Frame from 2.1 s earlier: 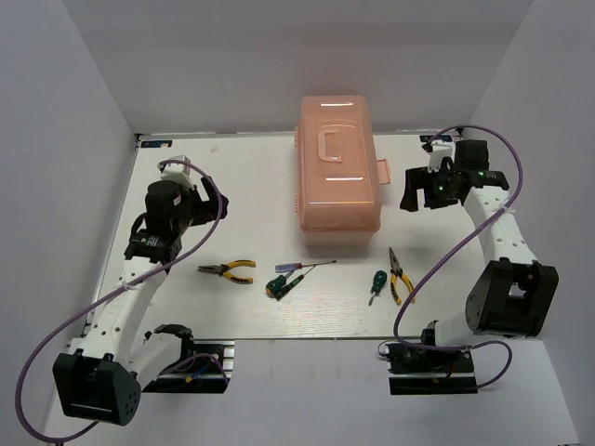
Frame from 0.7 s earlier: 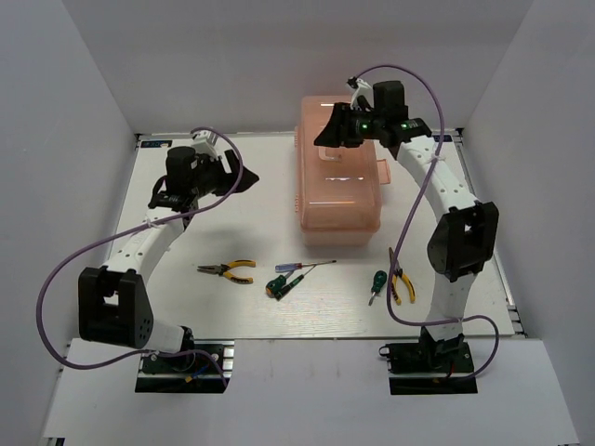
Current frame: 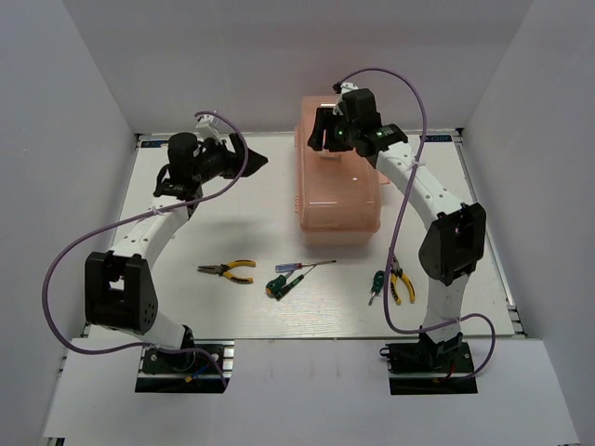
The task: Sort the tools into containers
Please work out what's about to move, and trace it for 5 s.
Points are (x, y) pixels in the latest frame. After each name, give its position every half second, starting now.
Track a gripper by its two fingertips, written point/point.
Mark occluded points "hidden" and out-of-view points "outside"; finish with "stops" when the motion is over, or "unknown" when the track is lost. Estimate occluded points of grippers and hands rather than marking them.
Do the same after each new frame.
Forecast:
robot's left gripper: (249, 159)/(266, 159) (251, 131)/(267, 132) (271, 114)/(282, 112) (304, 123)/(312, 119) (309, 135)/(319, 128) (315, 133)/(326, 125) (318, 136)/(330, 128) (320, 140)/(330, 134) (322, 141)/(325, 140) stops
robot's right gripper: (310, 142)/(329, 142) (309, 145)/(326, 147) (312, 141)/(325, 146) (314, 139)/(324, 144) (312, 136)/(322, 142) (312, 137)/(321, 143) (310, 141)/(321, 146) (367, 149)/(387, 141) (388, 170)/(406, 176) (379, 165)/(391, 172) (380, 175)/(380, 175)

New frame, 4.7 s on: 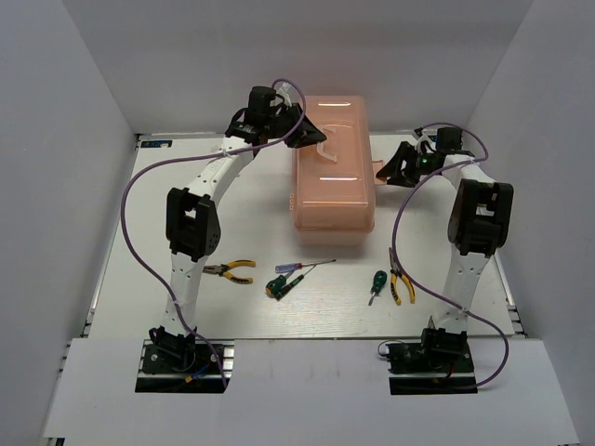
pink plastic toolbox: (334, 170) (333, 166) (315, 160) (310, 162) (302, 173) stops
yellow-handled pliers: (400, 277) (400, 277) (400, 277) (400, 277) (400, 277) (400, 277) (409, 263) (402, 236) (373, 198) (358, 198) (356, 203)
robot's left gripper: (324, 140)/(326, 139) (319, 138)/(321, 137) (245, 139)/(247, 137) (219, 157)/(233, 145) (188, 143)/(191, 141) (257, 224)/(270, 228) (236, 274)/(254, 274) (229, 300)/(251, 292) (224, 292)/(245, 278) (224, 290)/(241, 273) (229, 284)/(242, 268)
robot's right gripper: (378, 175)/(387, 182) (382, 174)/(383, 175) (395, 172)/(396, 173) (399, 168)/(414, 176) (404, 225)/(413, 220) (401, 289)/(415, 278) (413, 283)/(413, 283) (422, 246)/(424, 245) (383, 196)/(384, 195) (357, 193)/(369, 187) (360, 212)/(373, 206)

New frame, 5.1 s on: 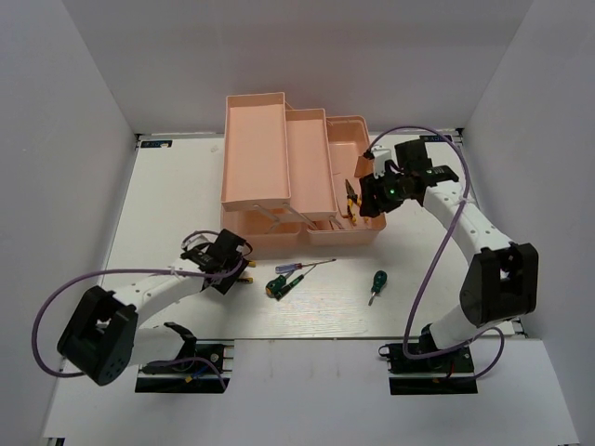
yellow-handled pliers: (229, 271) (224, 282) (266, 247) (238, 322) (221, 330) (220, 331) (220, 331) (220, 331) (221, 331) (223, 329) (230, 318)
thin black-green screwdriver: (294, 282) (294, 282) (294, 282) (269, 295) (266, 285) stops
robot's left gripper: (230, 282)/(242, 267) (224, 292)/(227, 289) (246, 245)/(250, 245) (288, 221)/(288, 221) (249, 291)/(264, 297) (216, 333)/(237, 323) (216, 318)/(236, 306) (210, 313)/(227, 304) (208, 325)/(224, 316) (218, 317)/(221, 315) (232, 297)/(236, 295)
robot's right gripper: (361, 213)/(374, 207) (370, 215)/(383, 209) (382, 214)/(382, 214) (389, 215)/(390, 214) (373, 240)/(382, 233) (357, 253)/(363, 243) (357, 261)/(362, 252) (359, 265)/(365, 255) (359, 262)/(366, 253) (364, 254)/(370, 245) (369, 251)/(376, 244)

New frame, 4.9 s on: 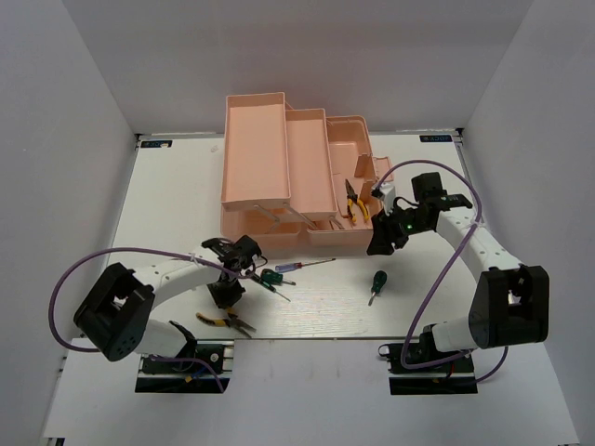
yellow-handled pliers: (227, 321) (239, 310) (247, 301) (271, 263) (346, 212) (354, 203) (343, 206) (337, 206) stops
stubby green screwdriver: (377, 286) (377, 286) (377, 286) (377, 286) (377, 286) (377, 286) (377, 286) (382, 284) (377, 258) (341, 190) hidden
robot's left gripper: (225, 306)/(229, 304) (246, 284)/(253, 280) (250, 282)/(250, 282) (283, 242)/(283, 242) (362, 193)/(362, 193) (377, 182)/(377, 182) (364, 155)/(383, 160) (278, 221)/(304, 230) (274, 271)/(285, 274) (271, 272)/(297, 281) (261, 280)/(288, 283)
robot's right gripper: (368, 252)/(375, 244) (370, 251)/(378, 243) (372, 247)/(380, 240) (373, 246)/(381, 239) (388, 234)/(390, 233) (391, 236)/(404, 229) (378, 279)/(393, 272) (374, 283)/(389, 283) (371, 272)/(380, 269) (336, 196)/(342, 190) (305, 170)/(319, 159)

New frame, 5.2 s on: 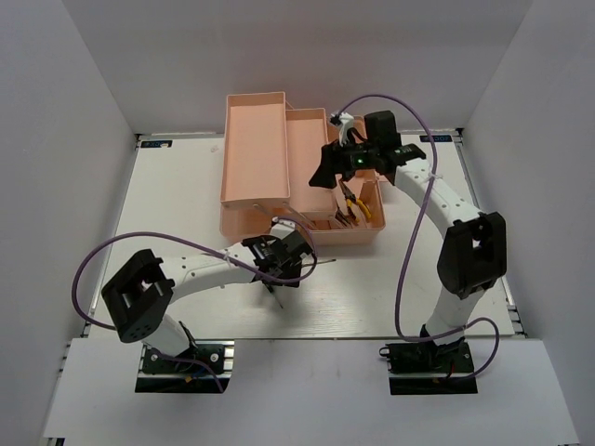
stubby green screwdriver: (279, 277) (279, 277) (279, 277) (277, 276) (280, 278) (288, 276) hidden hidden (295, 180) stops
thin black-green screwdriver: (267, 285) (267, 285) (267, 285) (255, 289) stops
robot's left gripper: (262, 275)/(289, 279) (262, 266)/(288, 272) (259, 268)/(285, 275) (261, 269)/(281, 275) (263, 270)/(284, 275) (279, 263)/(299, 272) (313, 204)/(335, 215) (310, 176)/(331, 183) (304, 138)/(335, 148) (247, 212)/(267, 217) (227, 282)/(251, 282)
robot's right gripper: (310, 183)/(324, 173) (321, 202)/(335, 192) (329, 203)/(344, 193) (333, 203)/(348, 194) (336, 204)/(351, 196) (337, 204)/(352, 196) (370, 211)/(389, 202) (371, 227)/(390, 214) (364, 251)/(373, 228) (341, 277)/(336, 263) (312, 280)/(308, 262)

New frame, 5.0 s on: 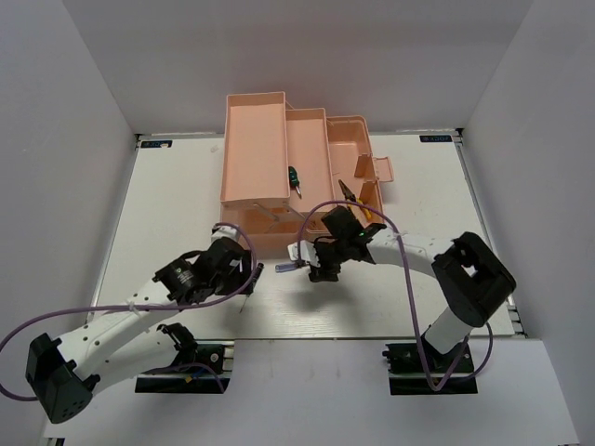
blue-handled screwdriver: (303, 265) (304, 266) (308, 264) (311, 217) (253, 150) stops
thin black-green screwdriver: (253, 286) (253, 286) (253, 286) (253, 286) (253, 286) (258, 285) (278, 263) (268, 197) hidden (229, 169) (229, 169)
robot's left gripper: (227, 282)/(251, 283) (230, 286)/(253, 284) (234, 293)/(258, 293) (236, 292)/(260, 292) (243, 283)/(262, 284) (257, 273)/(261, 273) (291, 246)/(295, 247) (261, 170)/(266, 169) (235, 134)/(259, 128) (189, 159)/(205, 152) (198, 287)/(219, 269)
robot's right gripper: (312, 280)/(308, 262) (297, 272)/(295, 255) (303, 278)/(302, 275) (305, 214)/(305, 209) (246, 153)/(255, 139) (279, 170)/(291, 154) (329, 172)/(334, 167) (360, 194)/(365, 191) (347, 228)/(359, 212) (307, 251)/(306, 240) (254, 251)/(249, 231)

